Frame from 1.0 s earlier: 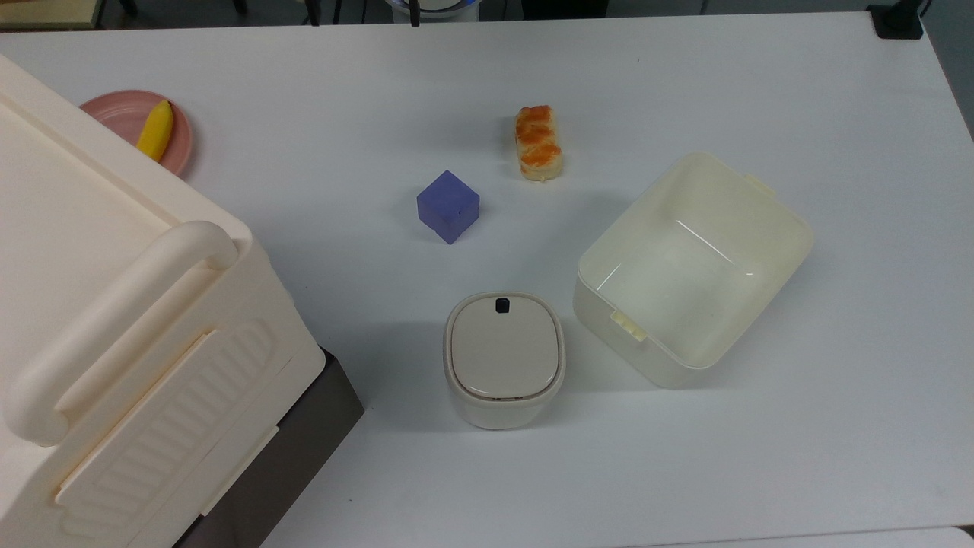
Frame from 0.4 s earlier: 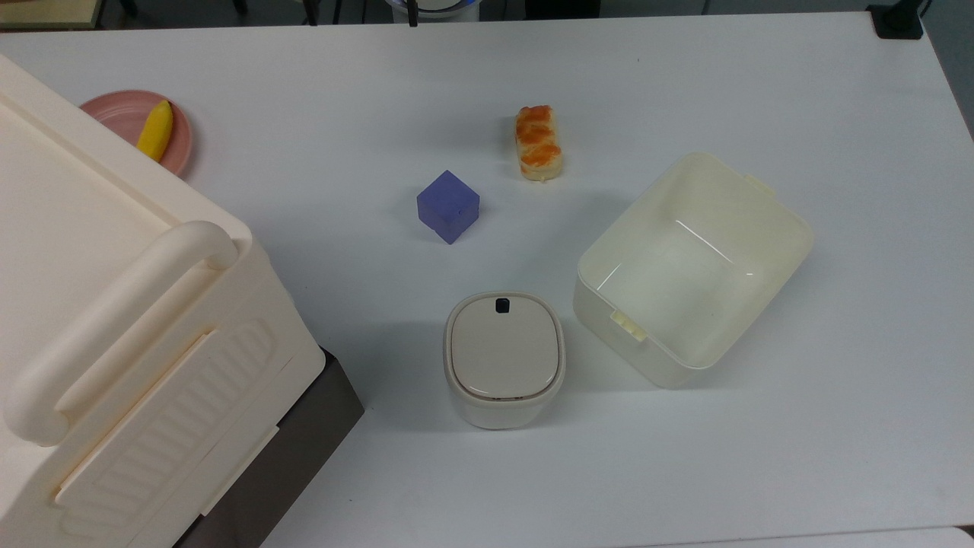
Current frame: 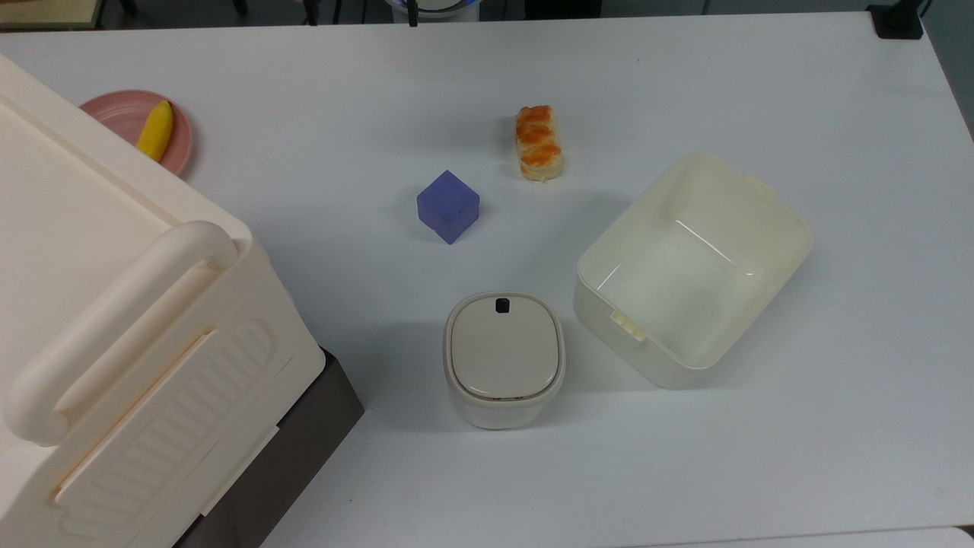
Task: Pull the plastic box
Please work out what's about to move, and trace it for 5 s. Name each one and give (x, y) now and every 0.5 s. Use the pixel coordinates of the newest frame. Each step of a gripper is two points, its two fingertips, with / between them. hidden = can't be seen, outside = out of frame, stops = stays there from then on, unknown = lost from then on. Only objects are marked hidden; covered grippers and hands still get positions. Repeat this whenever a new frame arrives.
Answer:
gripper: (321, 23)/(411, 24) (321, 23)/(411, 24) (322, 23)/(412, 24) (321, 23)/(411, 24) (352, 30)/(441, 25) (508, 123)/(591, 100) (615, 204)/(681, 169) (656, 226)/(707, 185) (650, 242)/(694, 200) (644, 248)/(675, 201) (632, 247)/(656, 198)

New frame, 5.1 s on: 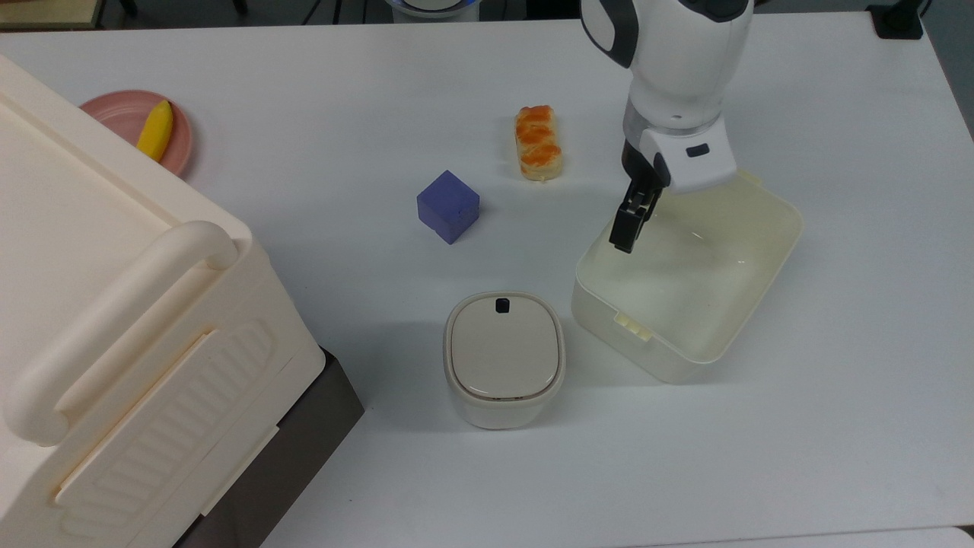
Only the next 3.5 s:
translucent plastic box: (686, 266) (658, 248) (622, 231) (609, 225) stops
gripper: (626, 248)/(650, 198) (589, 238)/(616, 189) (549, 219)/(579, 171) (538, 212)/(568, 164) (570, 193)/(621, 155) (443, 109)/(526, 106) (307, 10)/(391, 24) (371, 45)/(454, 55)

